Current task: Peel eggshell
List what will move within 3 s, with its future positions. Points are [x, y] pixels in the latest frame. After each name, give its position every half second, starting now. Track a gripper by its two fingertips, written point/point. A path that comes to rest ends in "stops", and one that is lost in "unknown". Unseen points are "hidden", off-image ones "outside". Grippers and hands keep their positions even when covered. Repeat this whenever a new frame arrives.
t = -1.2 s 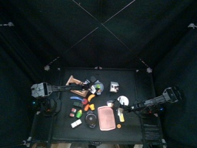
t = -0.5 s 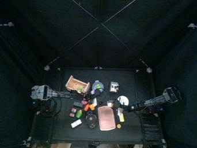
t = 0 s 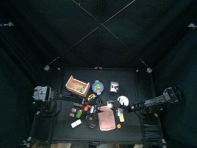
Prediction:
robot's left gripper: [105, 104]/[103, 111] [107, 102]/[106, 109] [108, 105]/[107, 113] [109, 106]/[108, 112] [108, 106]/[107, 112] [107, 106]/[106, 112] [106, 106]/[105, 112]

